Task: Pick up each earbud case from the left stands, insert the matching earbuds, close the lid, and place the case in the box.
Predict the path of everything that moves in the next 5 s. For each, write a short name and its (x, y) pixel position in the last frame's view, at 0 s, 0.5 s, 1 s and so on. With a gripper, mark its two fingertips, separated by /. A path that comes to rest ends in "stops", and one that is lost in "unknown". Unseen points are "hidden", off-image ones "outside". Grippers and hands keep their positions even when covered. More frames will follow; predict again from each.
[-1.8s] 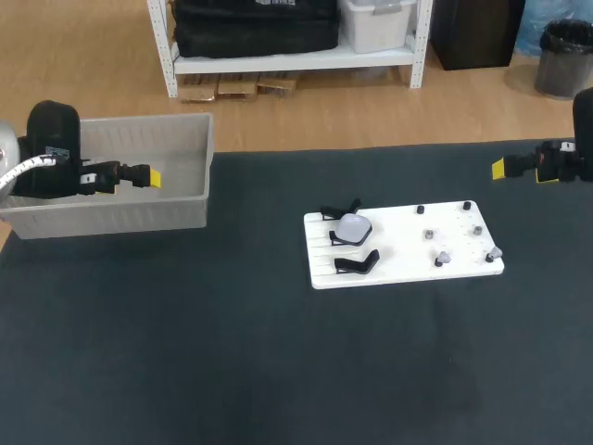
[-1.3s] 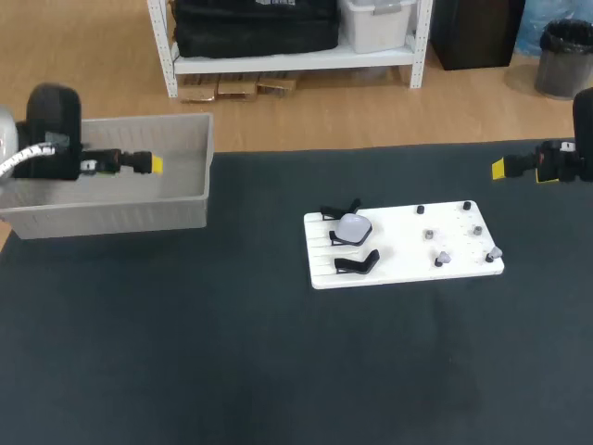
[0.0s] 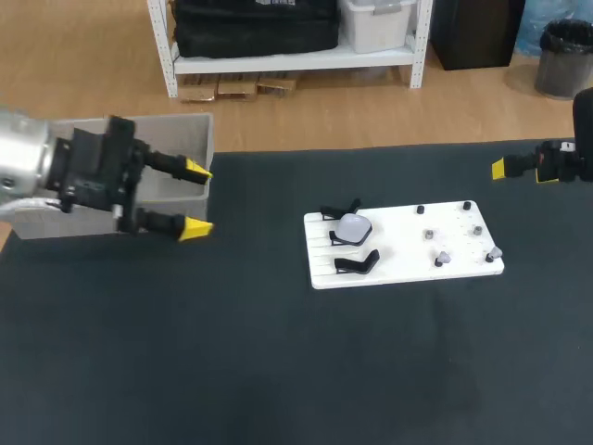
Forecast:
lavender earbud case: (353, 228) (353, 228) (353, 228) (353, 228) (353, 228) (353, 228) (353, 228) (353, 228) (354, 227) (356, 218) (360, 195)
robot's left gripper: (209, 179)/(208, 225) (268, 198)/(278, 241) (296, 199)/(305, 240) (308, 204)/(319, 244) (328, 212)/(335, 235) (338, 219)/(343, 237) (346, 225)/(351, 241) (347, 226)/(351, 241) (349, 229)/(352, 238) (348, 220)/(350, 229) (347, 195)/(348, 204)

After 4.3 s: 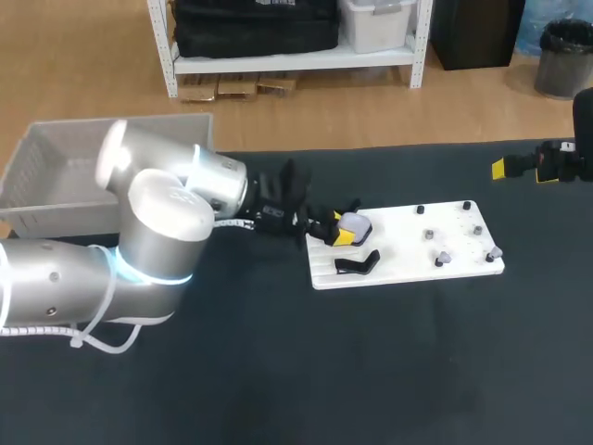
lavender earbud case: (354, 227) (359, 204) (363, 181) (374, 175) (373, 172) (367, 169) (359, 165) stops
robot's left gripper: (349, 228)/(351, 237) (343, 203)/(345, 212) (358, 179)/(359, 190) (376, 176)/(376, 187) (373, 175)/(373, 186) (364, 175)/(365, 185) (359, 168)/(360, 178) stops
robot's right gripper: (496, 176)/(537, 179) (496, 176)/(537, 179) (446, 187)/(487, 188) (389, 194)/(431, 193) (383, 185)/(425, 185) (405, 185)/(448, 180) (459, 223)/(511, 214) (479, 252)/(537, 238) (482, 267)/(521, 253) (489, 265)/(513, 254) (490, 263)/(512, 255)

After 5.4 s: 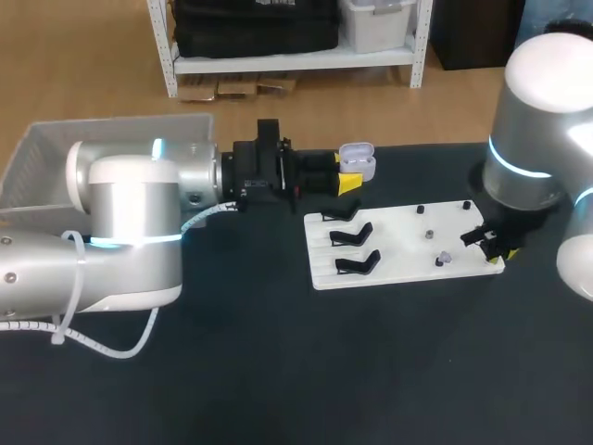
lavender earbud: (496, 253) (497, 233) (480, 199) (462, 172) (425, 159) (400, 151) (374, 147) (368, 150) (362, 152) (362, 155) (364, 157)
robot's right gripper: (496, 260)/(504, 257) (491, 243)/(500, 240) (475, 203)/(486, 200) (461, 183)/(472, 180) (420, 164)/(431, 166) (411, 159)/(419, 162) (378, 147)/(383, 153) (366, 153)/(369, 159) (361, 153)/(364, 159) (362, 156)/(365, 162) (364, 157)/(368, 163)

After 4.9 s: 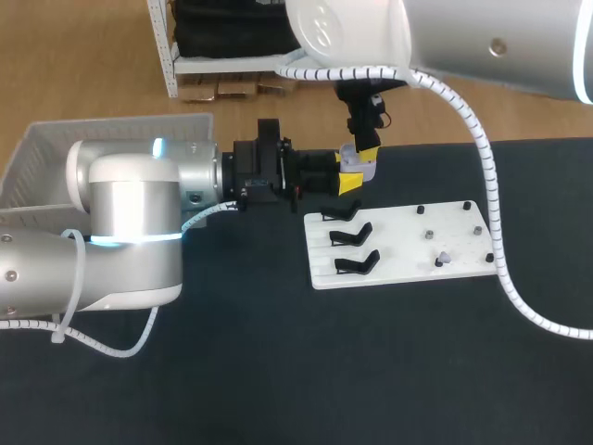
robot's right gripper: (364, 157)/(368, 163) (364, 161)/(367, 167) (363, 159)/(369, 170) (360, 153)/(370, 164) (364, 159)/(411, 189) (368, 158)/(419, 196) (396, 188)/(461, 209) (420, 233)/(483, 256) (417, 242)/(478, 264) (416, 244)/(473, 269) (422, 259)/(474, 280)

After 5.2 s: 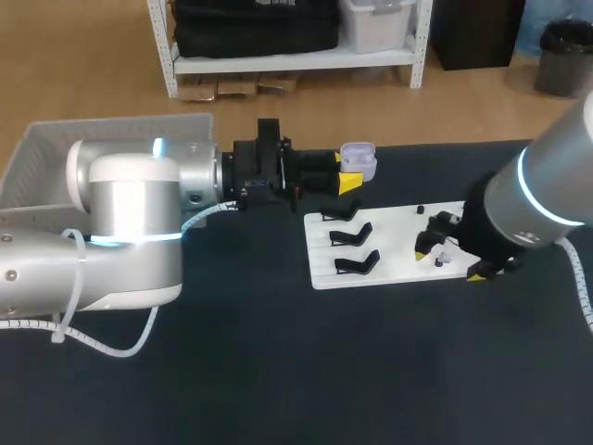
lavender earbud: (444, 258) (444, 258) (444, 258) (444, 258) (444, 258) (444, 258) (444, 258) (444, 258) (433, 235) (414, 195) (392, 179)
robot's right gripper: (422, 259)/(468, 277) (431, 264)/(456, 273) (435, 262)/(456, 268) (435, 263)/(453, 269) (436, 264)/(449, 268) (435, 265)/(450, 269) (438, 267)/(451, 271) (439, 268)/(448, 271) (428, 244)/(438, 245) (409, 205)/(419, 203) (369, 168)/(379, 165)

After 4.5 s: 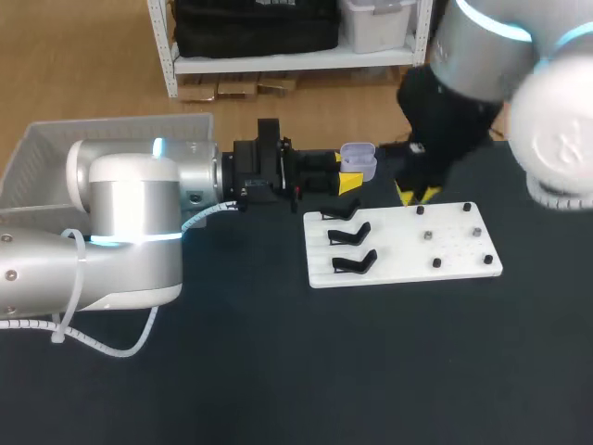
lavender earbud: (414, 195) (392, 179) (371, 163) (357, 155) (357, 158) (356, 158) (355, 161) stops
robot's right gripper: (409, 205)/(419, 203) (369, 168)/(379, 165) (353, 153)/(362, 150) (353, 162)/(362, 158) (352, 162)/(361, 159) (352, 164)/(361, 160) (351, 167)/(360, 164) (345, 166)/(359, 160) (345, 165)/(362, 158) (345, 130)/(363, 125) (359, 137)/(375, 134)

